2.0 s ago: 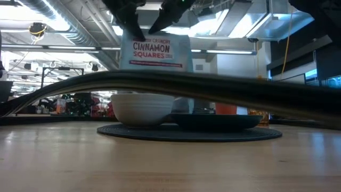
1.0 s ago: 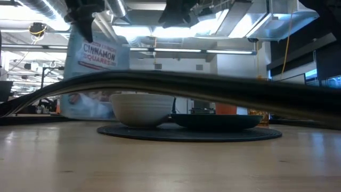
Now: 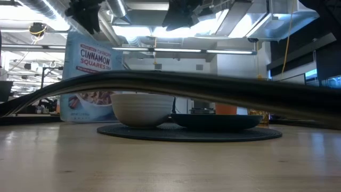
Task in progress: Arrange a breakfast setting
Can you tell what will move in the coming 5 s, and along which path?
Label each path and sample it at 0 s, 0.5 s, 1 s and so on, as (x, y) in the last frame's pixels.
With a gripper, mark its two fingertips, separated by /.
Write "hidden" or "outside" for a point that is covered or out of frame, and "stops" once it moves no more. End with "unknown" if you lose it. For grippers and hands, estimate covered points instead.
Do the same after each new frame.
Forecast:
robot's left gripper: (94, 34)/(100, 33) (94, 32)/(99, 31) (120, 6)/outside outside (175, 4)/outside (174, 10)/outside (175, 17)/(180, 6) (135, 12)/outside outside outside outside
robot's right gripper: (164, 24)/(168, 29) (164, 24)/(168, 29) (174, 24)/(177, 33) (222, 12)/(225, 21) outside outside outside outside (294, 49)/(299, 61) (254, 51)/(257, 73) (254, 52)/(257, 74)

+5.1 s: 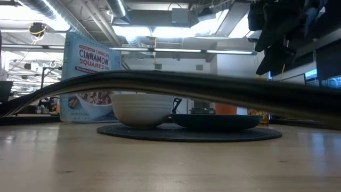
brown bagel: hidden hidden hidden hidden (183, 23) (199, 70) (216, 116) hidden hidden hidden hidden
robot's left gripper: outside outside outside outside (182, 28)/(182, 28) (200, 91)/(199, 92) (204, 92)/(201, 96) (195, 67)/(194, 70) (206, 88)/(209, 84) (212, 105)/(215, 103) (204, 103)/(208, 102)
robot's right gripper: (254, 52)/(257, 74) (255, 52)/(257, 73) (246, 50)/(249, 72) (247, 47)/(250, 71) (271, 46)/(282, 68) (282, 42)/(297, 62) (288, 45)/(302, 65) (282, 49)/(298, 67) (259, 46)/(276, 66) (260, 46)/(278, 66) (255, 52)/(273, 70)

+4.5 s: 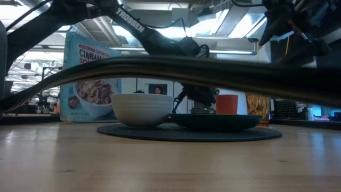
robot's left gripper: (212, 105)/(215, 103) (204, 103)/(208, 102) (193, 81)/(196, 79) (188, 71)/(191, 70) (188, 71)/(191, 70) (188, 72)/(190, 70) (185, 72)/(188, 71) (186, 72)/(189, 71) (183, 72)/(186, 71) (190, 68)/(192, 66) (208, 60)/(210, 56)
robot's right gripper: (260, 46)/(278, 66) (255, 52)/(273, 70) (231, 101)/(245, 106) (226, 121)/(237, 125) (228, 122)/(234, 124) (229, 119)/(230, 119) (223, 87)/(223, 88) (225, 104)/(226, 105) (233, 87)/(245, 96) outside outside

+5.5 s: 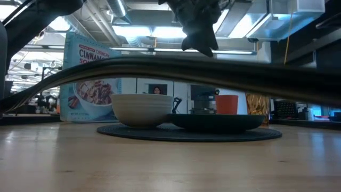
red apple: hidden hidden (309, 20) (279, 3) hidden hidden hidden hidden (234, 48) (231, 80) (226, 102)
robot's left gripper: (212, 56)/(216, 50) (203, 46)/(209, 37) outside outside outside outside outside outside outside (239, 71)/(239, 71) (228, 83)/(228, 83)
robot's right gripper: outside outside (304, 16)/(305, 33) outside outside outside outside outside outside outside outside/(270, 15)

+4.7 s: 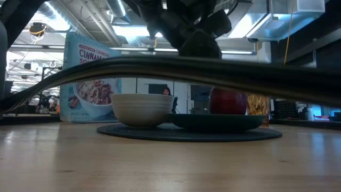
orange cup: hidden hidden hidden hidden hidden hidden hidden hidden (180, 101) (178, 107) (177, 108)
robot's left gripper: (234, 85)/(234, 85) (225, 73)/(225, 72) (194, 27)/(198, 21) (169, 17)/(173, 11) (166, 30)/(170, 24) (163, 32)/(168, 26) (162, 33)/(167, 28) (161, 35)/(166, 30) (157, 38)/(162, 33) (155, 40)/(160, 36) (154, 41)/(159, 36)
robot's right gripper: outside (250, 11)/(267, 25) (241, 34)/(257, 42) (230, 54)/(243, 59) (221, 86)/(228, 84) (226, 94)/(230, 94) (225, 102)/(226, 102) (206, 82)/(206, 82) (184, 89)/(184, 89) (182, 96)/(184, 96) (201, 75)/(208, 76)

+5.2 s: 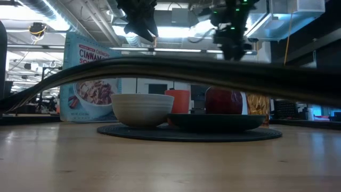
shiny gold bag: (258, 102) (258, 102) (258, 102) (258, 102) (259, 101) (260, 100) (261, 100) (254, 100) (247, 101) stops
robot's right gripper: (224, 68)/(232, 68) (254, 68)/(262, 68) (258, 75)/(265, 77) (259, 79)/(264, 80) (260, 83)/(264, 84) (260, 82)/(261, 82) (263, 78)/(264, 78) (253, 75)/(254, 76) (250, 75)/(251, 76) (252, 83)/(253, 84) (251, 74)/(251, 74)

